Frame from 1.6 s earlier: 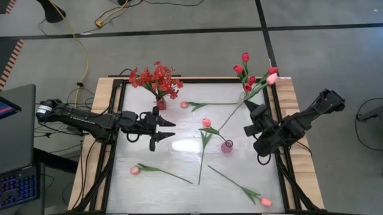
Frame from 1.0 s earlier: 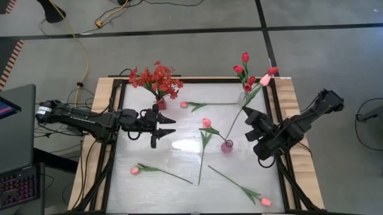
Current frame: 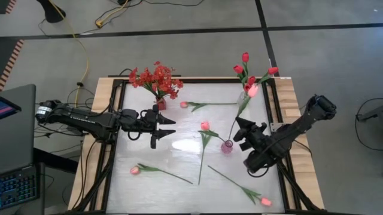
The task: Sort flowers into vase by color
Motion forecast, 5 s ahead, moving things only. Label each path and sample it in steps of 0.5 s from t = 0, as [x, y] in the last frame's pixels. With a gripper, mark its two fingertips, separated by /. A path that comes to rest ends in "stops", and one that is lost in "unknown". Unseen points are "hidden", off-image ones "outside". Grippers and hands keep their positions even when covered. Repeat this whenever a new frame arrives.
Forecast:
pink tulip: [242, 110] [243, 113] [243, 116] [238, 119] stops
short pink tulip: [212, 134] [214, 138] [215, 141] [214, 140] stops
robot's left gripper: [176, 123]/[176, 131] [176, 124]/[176, 131] [176, 124]/[176, 131] [176, 124]/[176, 131] [176, 124]/[176, 131] [175, 136]/[173, 144] [184, 167]/[180, 175] [216, 183]/[212, 190] [234, 181]/[231, 188] [230, 175]/[227, 181] [227, 180]/[227, 181]
robot's right gripper: [237, 118]/[237, 118] [238, 122]/[238, 122] [239, 123]/[238, 123] [241, 122]/[237, 123] [242, 129]/[237, 128] [244, 145]/[242, 137] [239, 163]/[241, 153] [251, 178]/[255, 171] [261, 181]/[267, 174] [262, 178]/[267, 171] [262, 177]/[267, 169]

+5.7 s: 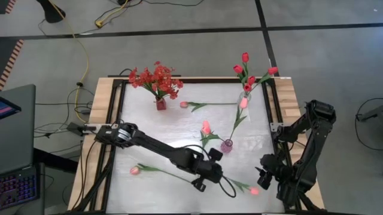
pink tulip: [232, 182] [227, 178] [216, 178] [218, 175] [220, 172] [221, 169] [235, 148] [245, 125] [240, 124] [234, 130] [233, 135]
robot's left gripper: [217, 173]/[217, 173] [204, 170]/[204, 170] [196, 170]/[196, 170] [197, 172]/[197, 172] [198, 170]/[198, 170] [198, 169]/[198, 170] [194, 153]/[191, 164] [191, 153]/[189, 163] stops
robot's right gripper: [256, 166]/[261, 159] [245, 165]/[249, 156] [220, 169]/[223, 159] [206, 179]/[205, 166] [203, 178]/[201, 167] [202, 168]/[201, 167] [224, 148]/[225, 148] [237, 133]/[237, 132] [234, 129]/[234, 128] [230, 135]/[230, 134] [229, 140]/[230, 139]

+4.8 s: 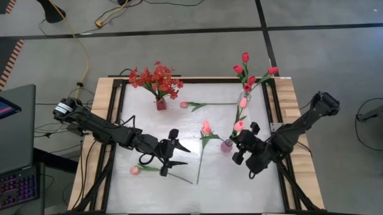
pink tulip: [233, 134] [232, 137] [231, 141] [230, 145] stops
pink tulip: [204, 146] [204, 146] [204, 146] [204, 146] [204, 146] [204, 146] [205, 146] [204, 146] [204, 146] [206, 149] [198, 131]
robot's left gripper: [191, 153]/[188, 163] [190, 153]/[188, 163] [190, 153]/[187, 164] [189, 153]/[186, 164] [180, 154]/[181, 162] [197, 149]/[202, 154] [203, 150]/[209, 156] [202, 149]/[208, 155] [200, 150]/[206, 155] [202, 154]/[202, 154] [196, 138]/[196, 138]
robot's right gripper: [230, 137]/[230, 136] [228, 139]/[229, 138] [229, 145]/[234, 137] [237, 152]/[241, 144] [252, 161]/[255, 153] [259, 174]/[262, 165] [267, 181]/[268, 171] stops

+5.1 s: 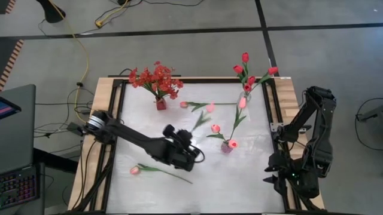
pink tulip: [196, 127] [195, 125] [211, 152] [226, 179] [235, 181] [237, 176] [247, 168] [257, 159] [261, 145] [259, 133] [258, 130]
robot's left gripper: [191, 133]/[191, 133] [191, 134]/[191, 134] [182, 150]/[182, 150] [215, 177]/[215, 177] [222, 179]/[222, 179] [223, 174]/[223, 174] [224, 172]/[224, 172] [217, 168]/[215, 178] [204, 167]/[202, 178] [202, 167]/[201, 175] [193, 155]/[192, 162]
robot's right gripper: [264, 181]/[265, 171] [258, 175]/[259, 166] [248, 181]/[247, 168] [236, 184]/[232, 169] [232, 188]/[228, 174] [228, 181]/[225, 167] [226, 175]/[226, 172] [245, 167]/[244, 165] [254, 145]/[254, 144] [249, 134]/[249, 133] [250, 131]/[250, 130]

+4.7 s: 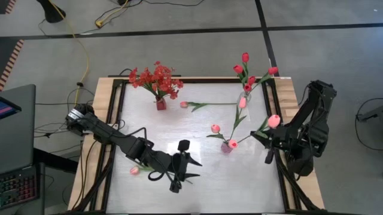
pink tulip: [260, 130] [257, 130] [252, 132] [247, 133] [241, 131] [236, 128] stops
robot's left gripper: [202, 166]/[200, 175] [187, 152]/[186, 159] [186, 153]/[185, 160] [186, 154]/[184, 161] [186, 155]/[185, 162] [186, 155]/[185, 162] [193, 147]/[193, 153] [209, 117]/[210, 122] [214, 104]/[215, 108] [215, 104]/[216, 108] [207, 101]/[208, 105]
robot's right gripper: [251, 133]/[251, 132] [249, 132]/[249, 131] [246, 133]/[246, 132] [241, 134]/[242, 133] [237, 132]/[238, 131] [232, 139]/[236, 132] [240, 152]/[243, 143] [251, 163]/[253, 153] [254, 164]/[256, 154] stops

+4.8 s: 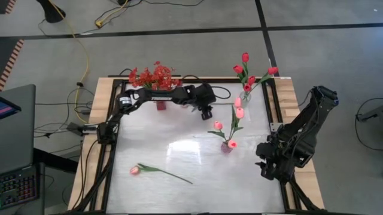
pink tulip: [203, 105] [203, 105] [203, 105] [203, 105] [207, 101] [208, 93] [205, 112] [202, 131] [183, 144] [173, 169] [174, 188]
robot's left gripper: [211, 103]/[212, 107] [201, 99]/[202, 103] [193, 101]/[193, 105] [189, 102]/[190, 106] [193, 103]/[193, 103] [197, 98]/[197, 99] [189, 114]/[189, 114] [188, 135]/[188, 135] [176, 151]/[176, 151] [145, 173]/[145, 173] [160, 193]/[160, 193]
robot's right gripper: [256, 163]/[258, 153] [256, 164]/[258, 153] [256, 164]/[258, 154] [255, 165]/[257, 155] [255, 165]/[257, 155] [255, 166]/[257, 155] [254, 166]/[256, 155] [256, 169]/[256, 159] [256, 171]/[255, 160] [249, 178]/[247, 167] [258, 205]/[249, 192]

